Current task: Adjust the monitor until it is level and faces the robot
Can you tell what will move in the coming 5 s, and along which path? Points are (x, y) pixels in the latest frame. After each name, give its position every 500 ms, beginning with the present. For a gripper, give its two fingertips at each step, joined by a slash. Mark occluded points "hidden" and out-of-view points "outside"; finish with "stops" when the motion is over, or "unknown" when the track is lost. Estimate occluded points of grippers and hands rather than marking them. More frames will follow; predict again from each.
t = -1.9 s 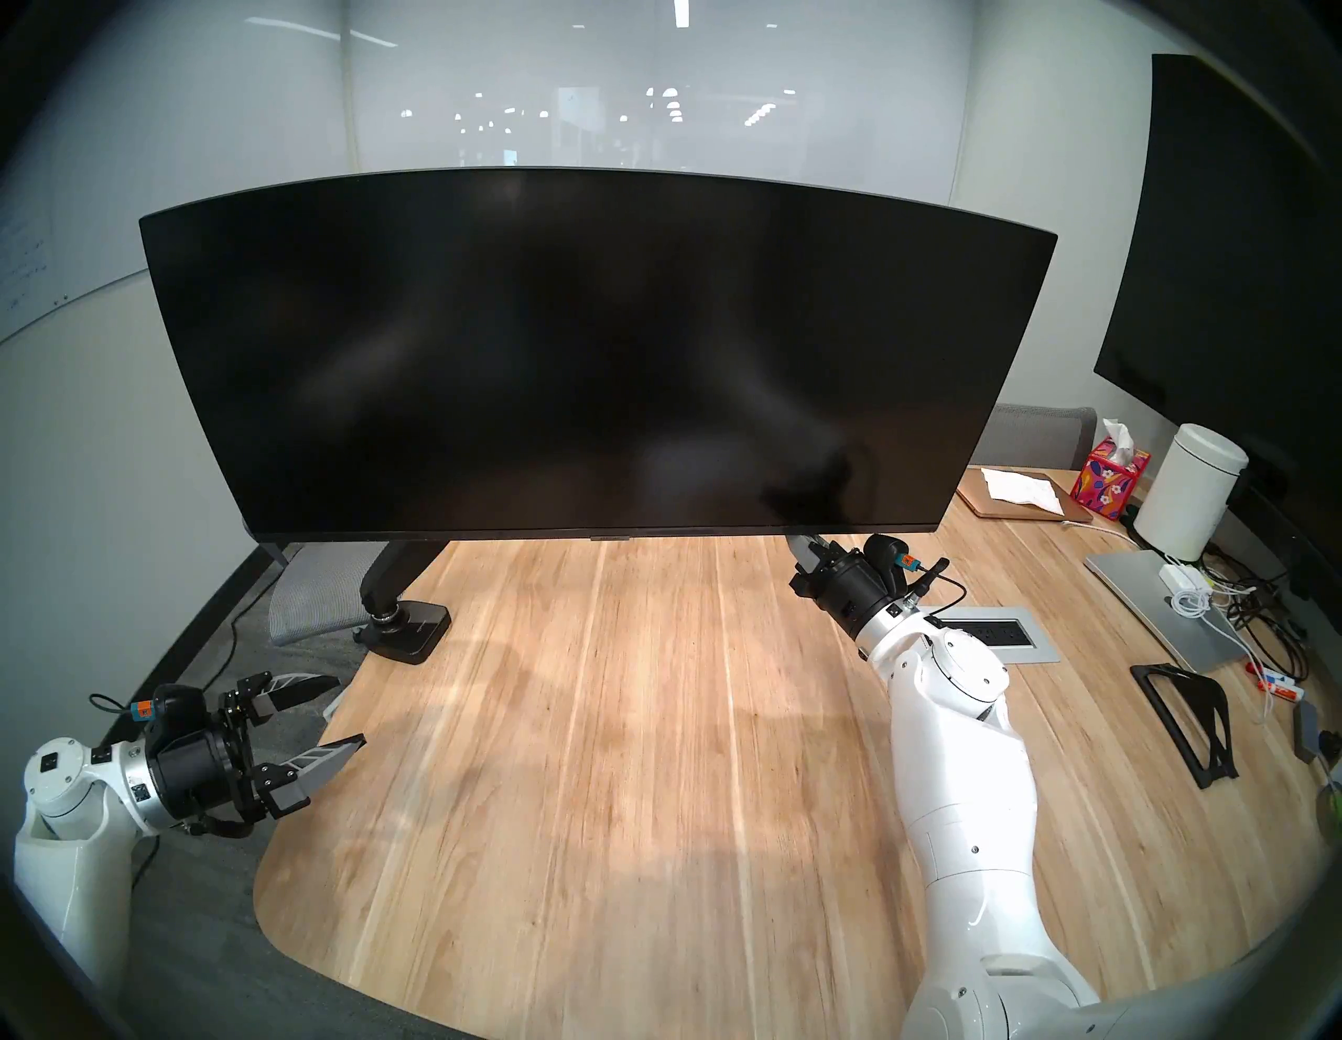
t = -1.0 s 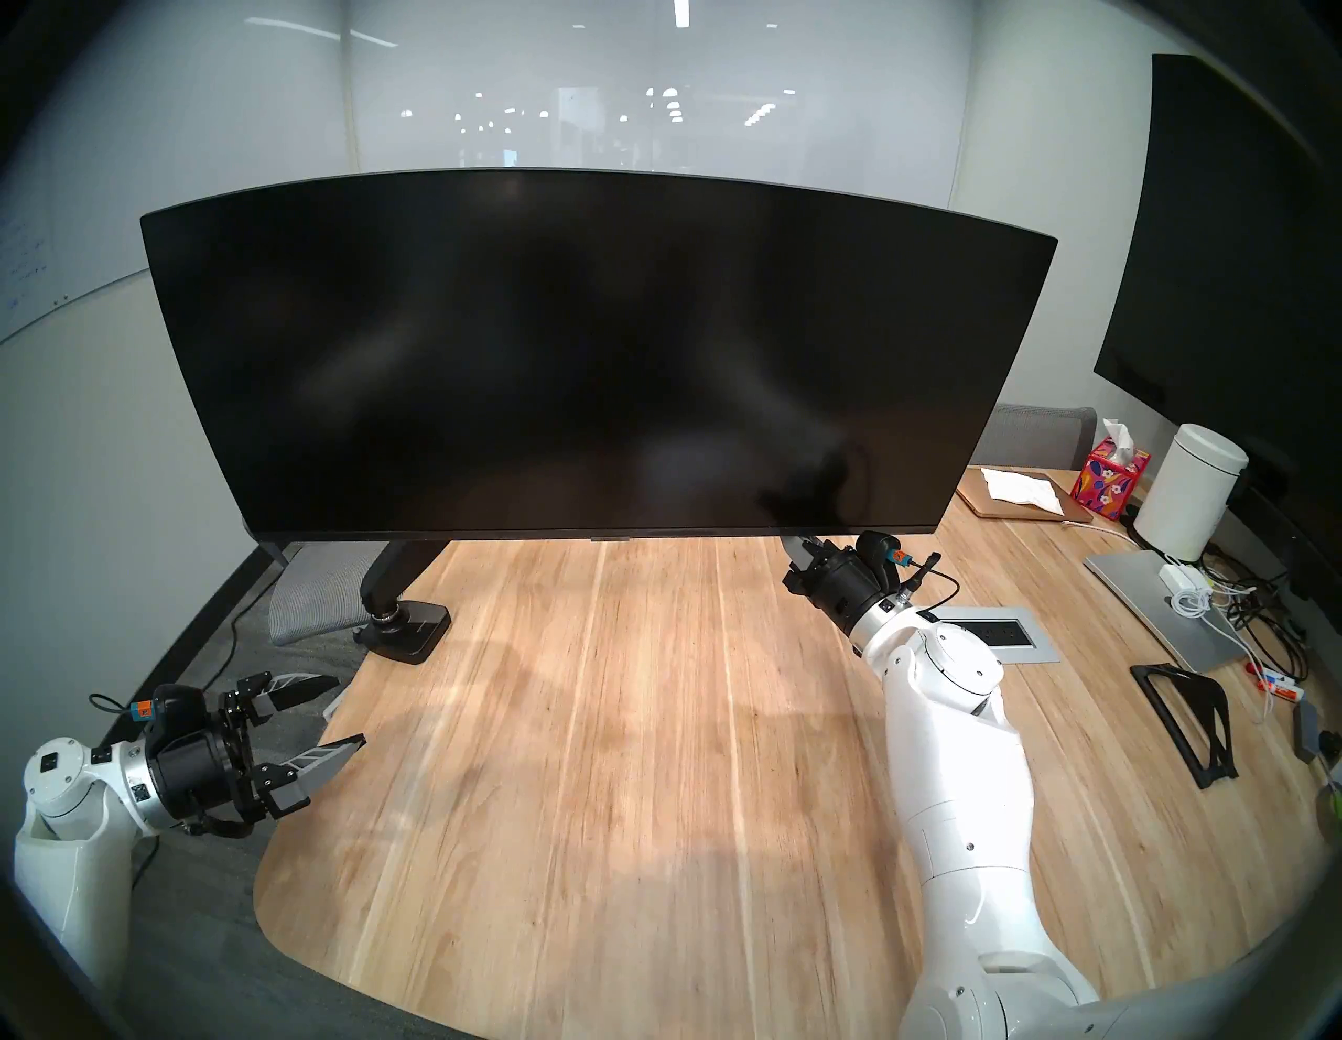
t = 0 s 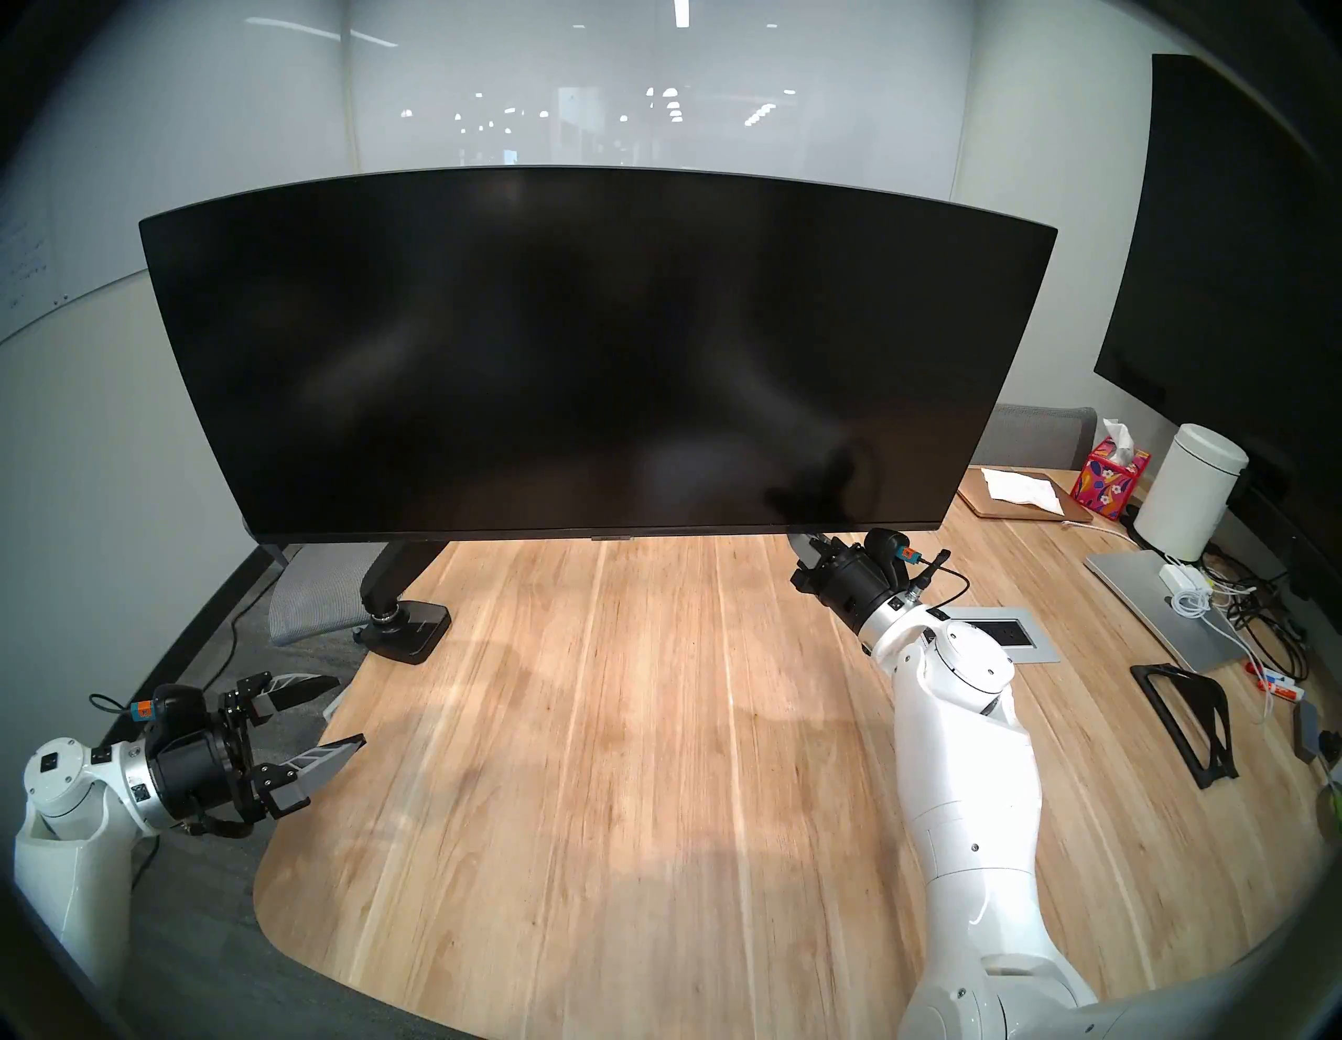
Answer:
robot's right gripper: (787, 524)/(785, 524) (787, 523)/(785, 523) (788, 523)/(786, 523) (788, 522)/(786, 522) (788, 522)/(787, 522) (787, 525)/(785, 525) (783, 530)/(781, 530) (778, 547)/(776, 547) (785, 562)/(783, 562) (795, 572)/(793, 572) (809, 593)/(808, 593)

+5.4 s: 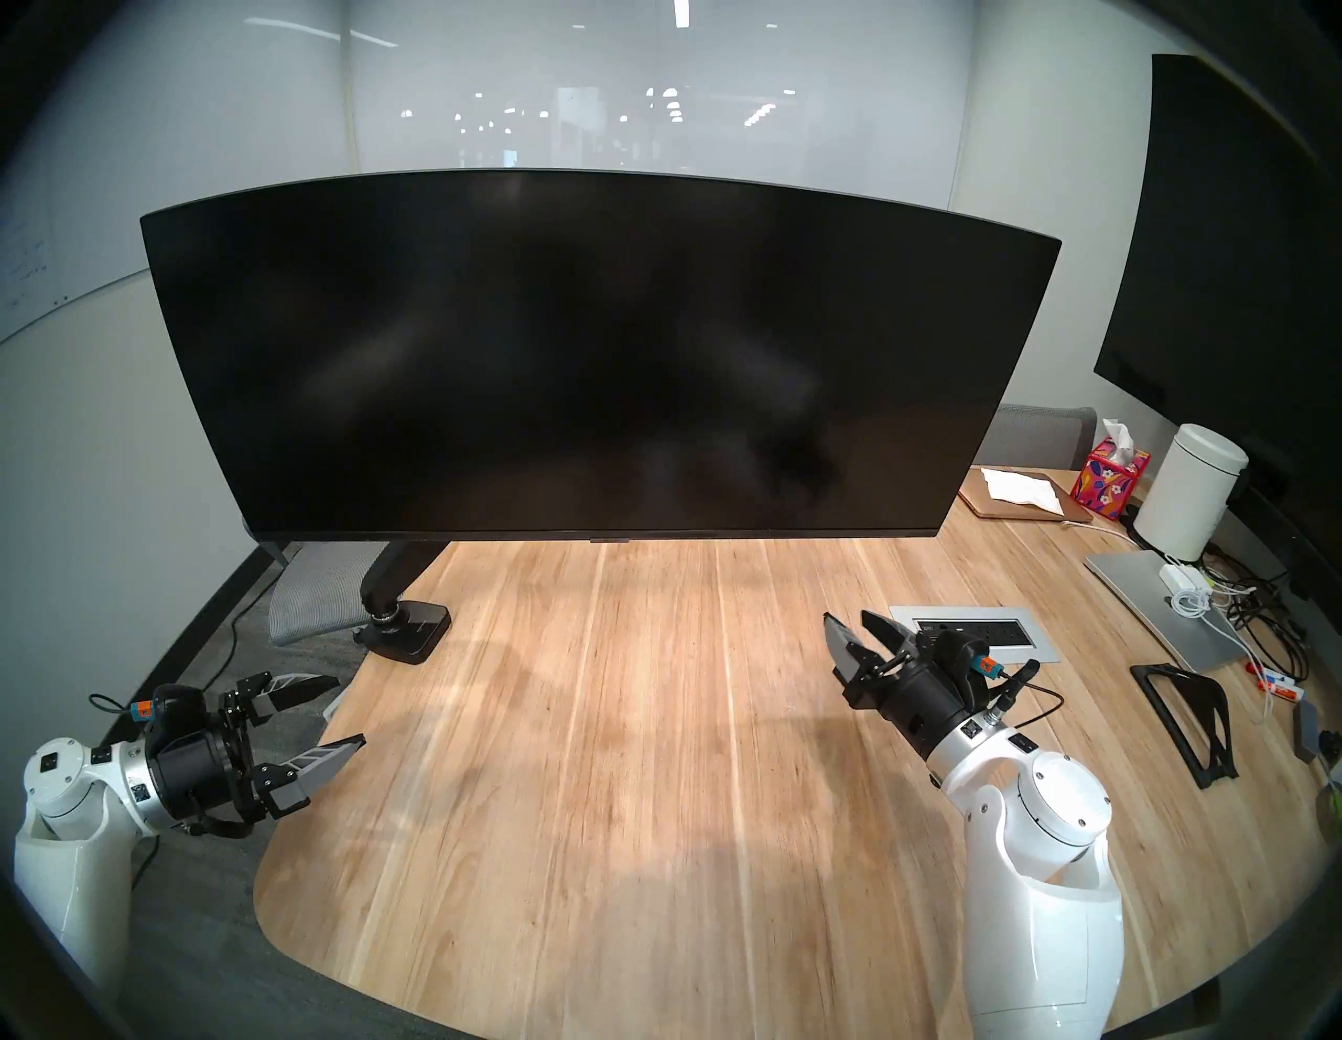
robot's left gripper: (339, 684)/(360, 736) (339, 684)/(360, 736) (339, 684)/(360, 736) (339, 684)/(360, 736) (339, 684)/(360, 736) (339, 684)/(360, 736) (350, 670)/(375, 722) (374, 636)/(376, 639) (346, 567)/(348, 568) (323, 531)/(325, 532) (313, 528)/(315, 529)
robot's right gripper: (845, 618)/(843, 618) (886, 642)/(832, 652) (887, 644)/(828, 666) (898, 642)/(839, 662) stops

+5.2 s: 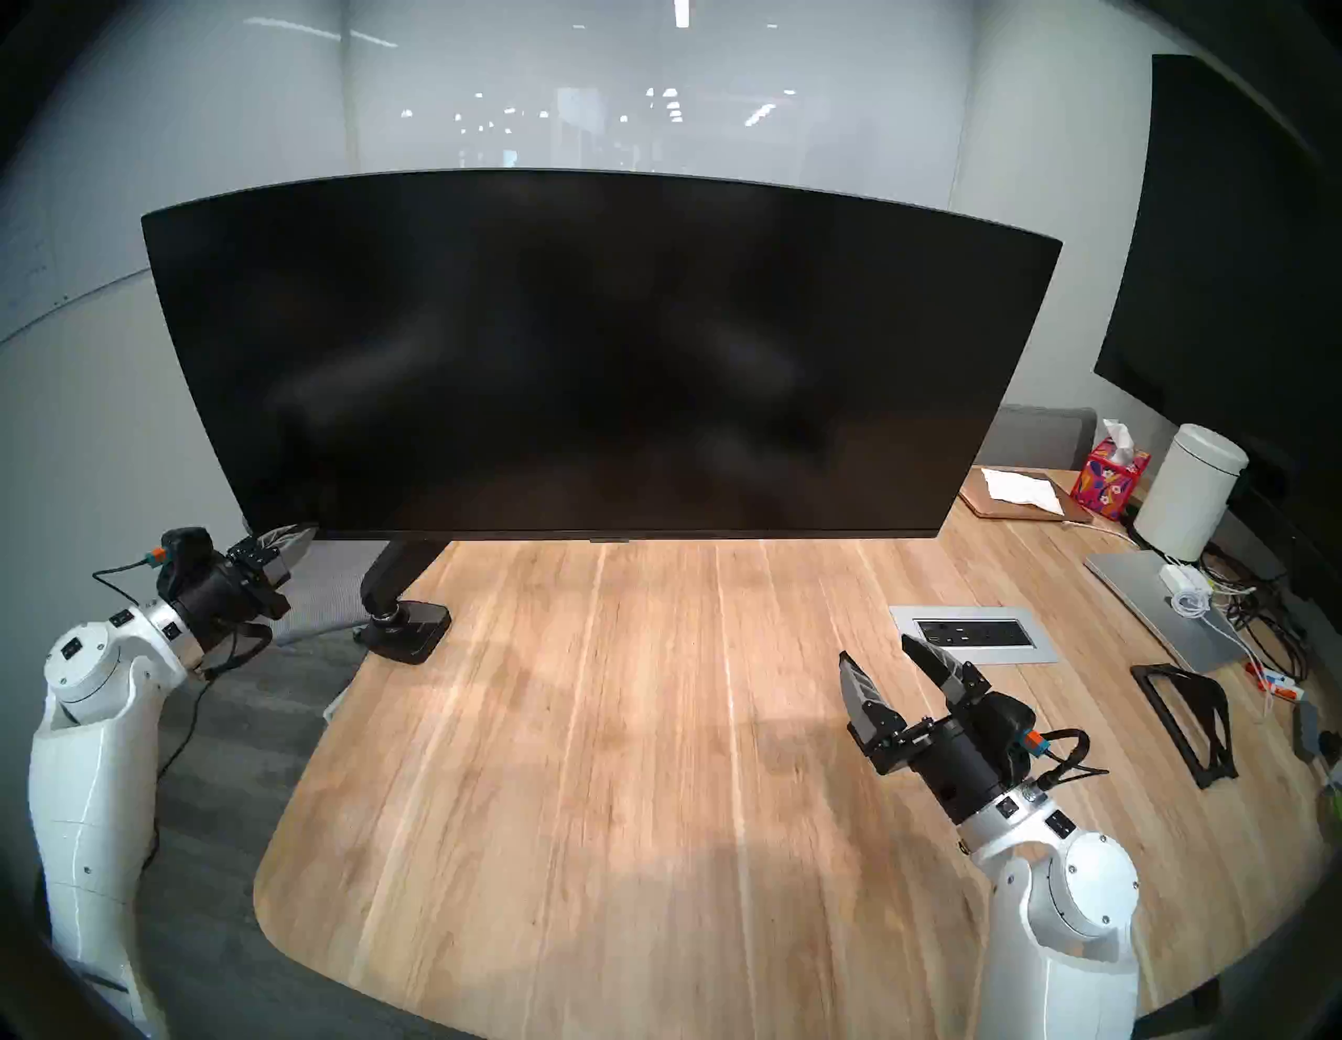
robot's left gripper: (313, 526)/(315, 527) (314, 523)/(316, 523) (312, 518)/(314, 518) (313, 515)/(314, 516) (311, 514)/(313, 515) (310, 510)/(311, 510) (296, 546)/(297, 548) (304, 638)/(305, 640) (310, 702)/(311, 704) (315, 722)/(316, 724) (315, 724)/(316, 726)

